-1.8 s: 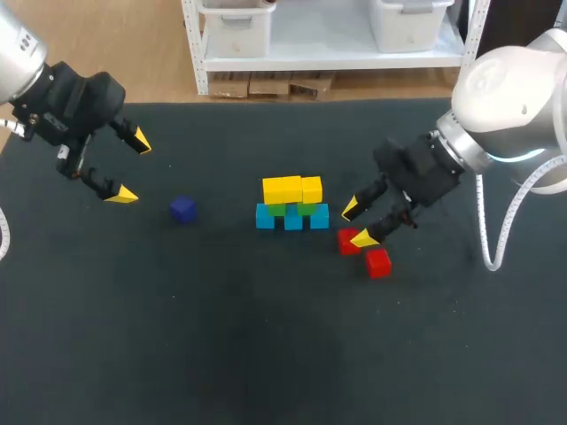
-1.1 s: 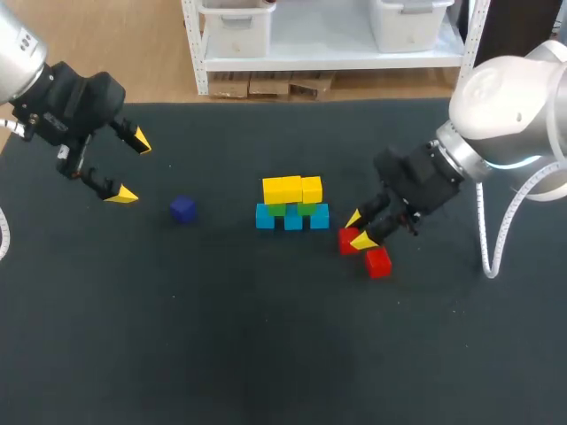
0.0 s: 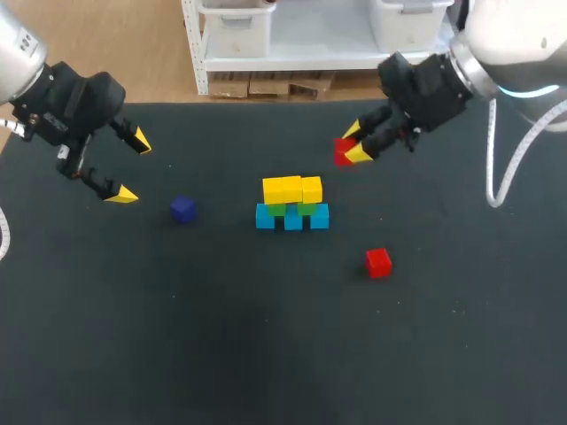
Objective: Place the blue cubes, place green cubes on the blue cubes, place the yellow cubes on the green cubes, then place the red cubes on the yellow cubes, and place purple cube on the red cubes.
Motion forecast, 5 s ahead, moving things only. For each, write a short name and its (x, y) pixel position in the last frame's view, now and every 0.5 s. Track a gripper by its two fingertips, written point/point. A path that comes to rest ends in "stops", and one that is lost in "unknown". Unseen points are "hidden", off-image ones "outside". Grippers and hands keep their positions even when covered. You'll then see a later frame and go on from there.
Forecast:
red cube: (346, 151) (315, 144) (290, 157) (286, 170) (285, 175) stops
robot's right gripper: (349, 156)/(347, 143) (318, 145)/(316, 133) (291, 161)/(289, 149) (291, 175)/(288, 163) (289, 180)/(286, 168) stops

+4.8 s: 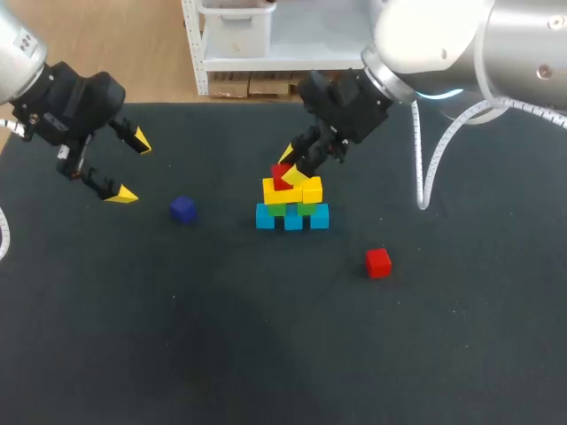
red cube: (378, 263) (378, 263) (378, 263) (378, 263) (378, 263) (378, 263) (378, 263) (378, 258) (367, 200) (342, 161) (315, 164)
robot's right gripper: (286, 180)/(284, 167) (289, 182)/(285, 160) (328, 172)/(322, 137) (378, 208)/(366, 178) (398, 256)/(385, 219) (401, 276)/(387, 243) (389, 276)/(376, 246) (386, 263)/(381, 248) (385, 202)/(383, 189) (351, 164)/(349, 150) (319, 170)/(316, 157)

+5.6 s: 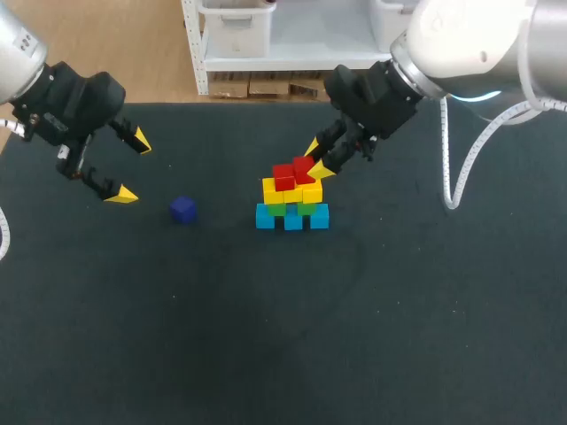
robot's right gripper: (312, 174)/(309, 161) (311, 175)/(309, 162) (311, 176)/(309, 163) (311, 177)/(309, 164) (312, 178)/(310, 165) (311, 178)/(309, 166) (311, 179)/(309, 166) (310, 180)/(308, 166) (311, 179)/(309, 163) (331, 174)/(328, 144) (328, 172)/(327, 161)

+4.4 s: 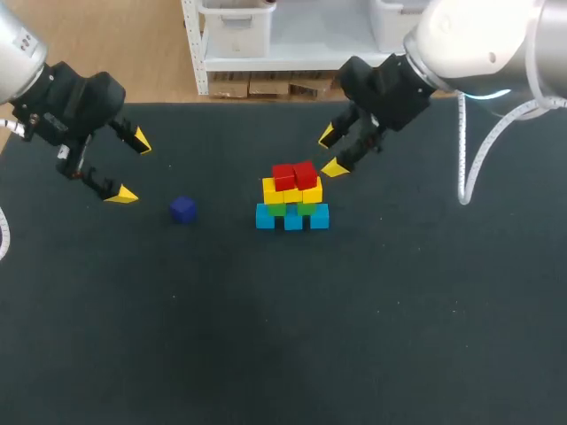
robot's left gripper: (146, 151)/(133, 197) (146, 151)/(133, 197) (146, 151)/(133, 197) (146, 151)/(133, 197) (146, 151)/(133, 197) (146, 151)/(133, 197) (146, 151)/(133, 197) (146, 151)/(133, 197) (146, 151)/(132, 197) (191, 166)/(168, 210) (200, 172)/(172, 209)
robot's right gripper: (327, 172)/(324, 147) (330, 174)/(328, 157) (325, 170)/(325, 170) (318, 174)/(318, 173) (317, 173)/(317, 172) (335, 159)/(335, 158) (386, 163)/(382, 134) (421, 192)/(423, 150) (429, 191)/(428, 150) stops

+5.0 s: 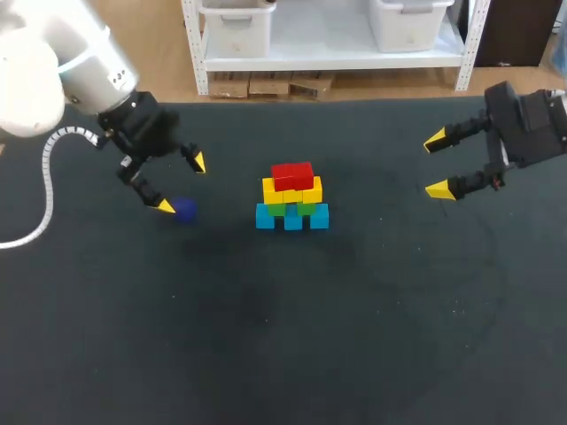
purple cube: (183, 209) (183, 209) (184, 209) (190, 204) (220, 182) (249, 161) (273, 152) (288, 156) (293, 160) stops
robot's left gripper: (200, 172)/(172, 209) (195, 178)/(165, 212) (191, 194)/(174, 214) (189, 193)/(180, 205) (191, 143)/(189, 156) (244, 137)/(243, 152) (274, 141)/(273, 156) (290, 143)/(290, 157) (293, 150)/(293, 164) stops

